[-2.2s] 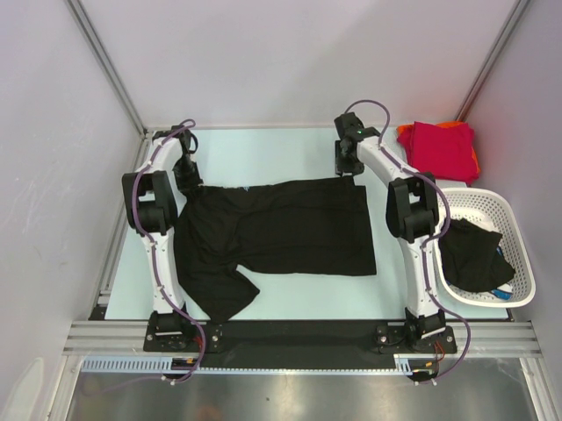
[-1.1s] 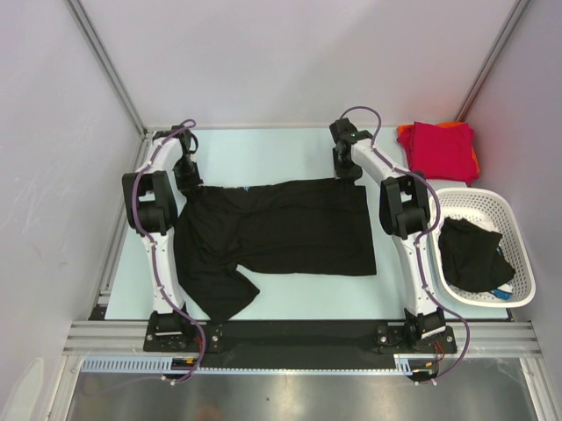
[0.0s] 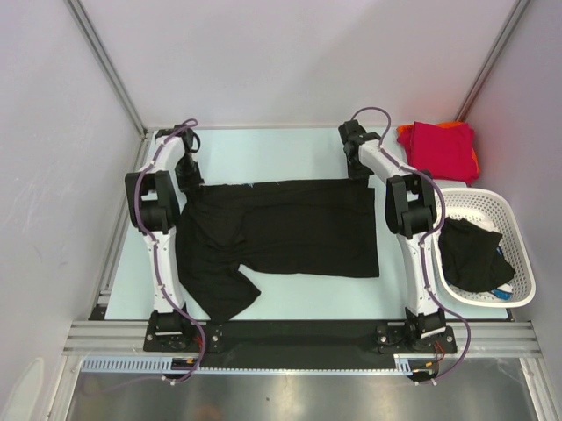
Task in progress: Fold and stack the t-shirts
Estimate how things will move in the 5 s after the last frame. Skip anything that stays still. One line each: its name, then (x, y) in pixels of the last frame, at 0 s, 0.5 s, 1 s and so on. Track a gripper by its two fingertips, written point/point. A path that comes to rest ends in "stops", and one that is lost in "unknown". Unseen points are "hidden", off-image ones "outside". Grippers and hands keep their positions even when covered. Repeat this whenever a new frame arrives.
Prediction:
robot's left gripper: (196, 202)/(196, 202) (193, 202)/(199, 200) (177, 190)/(199, 179) (192, 278)/(214, 265) (205, 296)/(229, 283) (199, 287)/(226, 279) (218, 201)/(218, 201) (221, 187)/(239, 181) (184, 184)/(204, 173) (189, 193)/(209, 181) (198, 192)/(204, 188)
robot's right gripper: (364, 182)/(364, 182) (363, 179)/(365, 179) (376, 159)/(388, 160) (385, 239)/(398, 242) (374, 273)/(384, 278) (369, 272)/(378, 277) (371, 205)/(375, 207) (368, 198)/(370, 199) (371, 191)/(375, 191) (370, 187)/(378, 189) (367, 180)/(369, 180)

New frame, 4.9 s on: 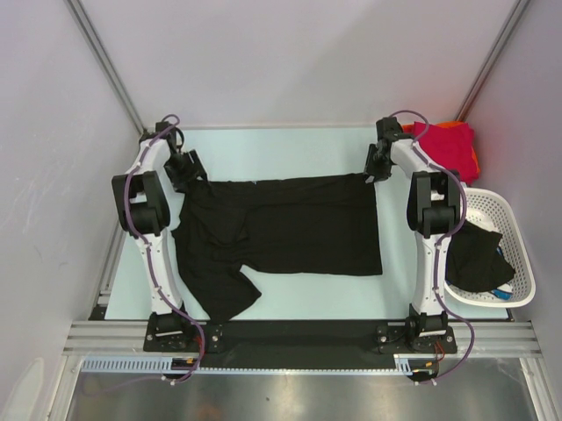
robot's left gripper: (193, 194)/(208, 184) (201, 190)/(201, 190) (201, 183)/(201, 183) (200, 182)/(200, 182) (200, 184)/(200, 184) (201, 184)/(201, 184) (201, 184)/(201, 184) (201, 184)/(201, 184) (201, 184)/(201, 184) (199, 184)/(199, 184) (182, 189)/(200, 177)
robot's right gripper: (366, 180)/(373, 181) (367, 180)/(367, 180) (367, 176)/(367, 176) (366, 171)/(370, 172) (365, 174)/(372, 176) (379, 171)/(386, 173) (373, 193)/(378, 197) (369, 196)/(371, 198) (366, 193)/(366, 193) (367, 179)/(367, 179) (370, 179)/(375, 182)

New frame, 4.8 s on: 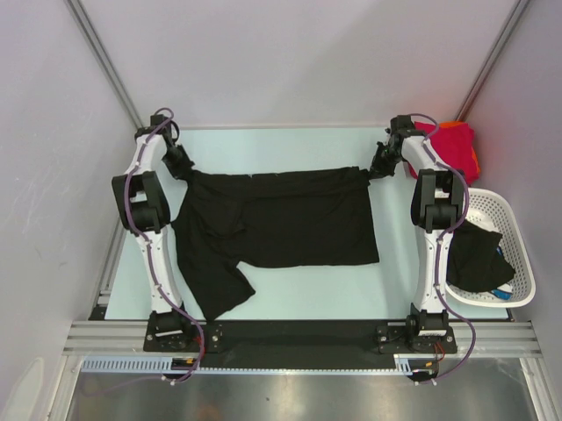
robot's left gripper: (194, 181)/(194, 181) (179, 187)/(198, 174) (198, 258)/(221, 246) (203, 291)/(226, 279) (202, 284)/(226, 273) (200, 276)/(224, 265) (207, 287)/(233, 281) (230, 282)/(255, 287) (236, 283)/(258, 291) (230, 290)/(248, 296) (222, 283)/(247, 287)
robot's right gripper: (368, 179)/(368, 179) (384, 179)/(390, 182) (375, 231)/(381, 234) (374, 266)/(378, 269) (377, 261)/(382, 264) (375, 253)/(378, 255) (373, 252)/(373, 252) (373, 251)/(373, 251) (372, 251)/(372, 251) (371, 248)/(371, 248) (370, 246)/(370, 246)

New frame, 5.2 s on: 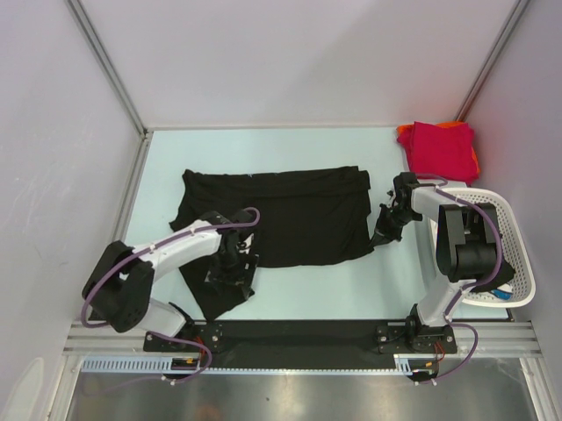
black t-shirt: (265, 227) (265, 227) (264, 227) (263, 225) (264, 219) (267, 212) (269, 204) stops
robot's left gripper: (222, 293)/(247, 297) (242, 284)/(259, 289) (241, 292)/(241, 292) (218, 286)/(218, 286) (211, 240)/(211, 240) (214, 201)/(214, 201) (199, 191)/(199, 191) (191, 188)/(219, 191) (187, 197)/(218, 197) (197, 236)/(218, 238) (206, 232)/(206, 232)
robot's right gripper: (370, 245)/(370, 245) (370, 244)/(370, 244) (370, 243)/(370, 243) (370, 235)/(370, 235) (372, 224)/(372, 224) (370, 213)/(370, 213) (366, 203)/(366, 203) (361, 187)/(365, 189) (374, 171)/(384, 175) (368, 192)/(378, 196) (364, 191)/(374, 195)

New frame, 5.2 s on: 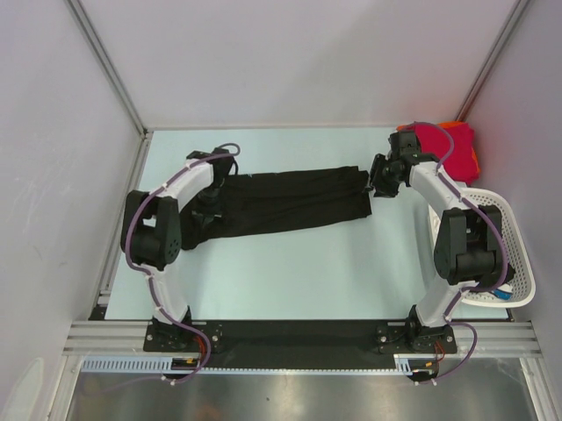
robot's left gripper: (200, 225)/(200, 225) (187, 210)/(187, 210) (163, 205)/(184, 205) (189, 186)/(212, 185) (211, 195)/(213, 195) (206, 194)/(206, 194) (192, 177)/(192, 177) (178, 171)/(178, 171) (183, 185)/(204, 172) (192, 195)/(215, 182) (208, 210)/(231, 200)
robot's right gripper: (364, 191)/(373, 195) (359, 190)/(369, 194) (357, 191)/(367, 195) (355, 192)/(365, 195) (354, 192)/(364, 195) (353, 193)/(363, 197) (353, 194)/(363, 197) (352, 194)/(362, 197) (355, 197)/(366, 200) (365, 197)/(377, 200) (357, 208)/(367, 210)

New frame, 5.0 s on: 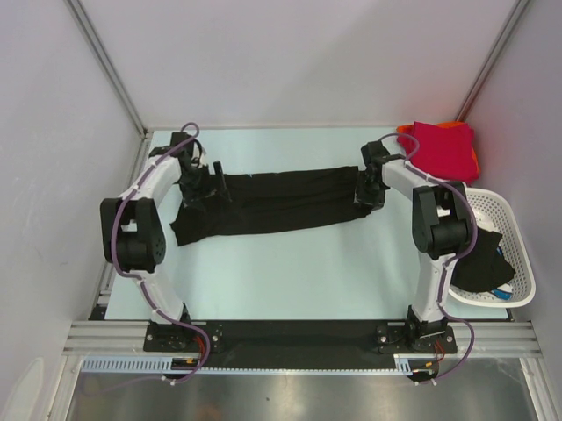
black t-shirt: (267, 203) (265, 203) (278, 206) stops
robot's left gripper: (206, 209)/(230, 199) (206, 222)/(231, 214) (202, 223)/(227, 216) (202, 218)/(227, 211) (220, 208)/(220, 208) (245, 224)/(257, 220) (248, 228)/(270, 222) (215, 210)/(238, 202) (194, 228)/(217, 218) (176, 240)/(198, 225) (181, 252)/(202, 236)
robot's right gripper: (358, 208)/(368, 210) (360, 204)/(360, 204) (378, 221)/(378, 221) (380, 214)/(390, 214) (365, 166)/(376, 167) (347, 159)/(356, 160) (352, 163)/(362, 165) (372, 170)/(382, 172) (362, 168)/(372, 170) (319, 173)/(327, 174) (312, 176)/(321, 176)

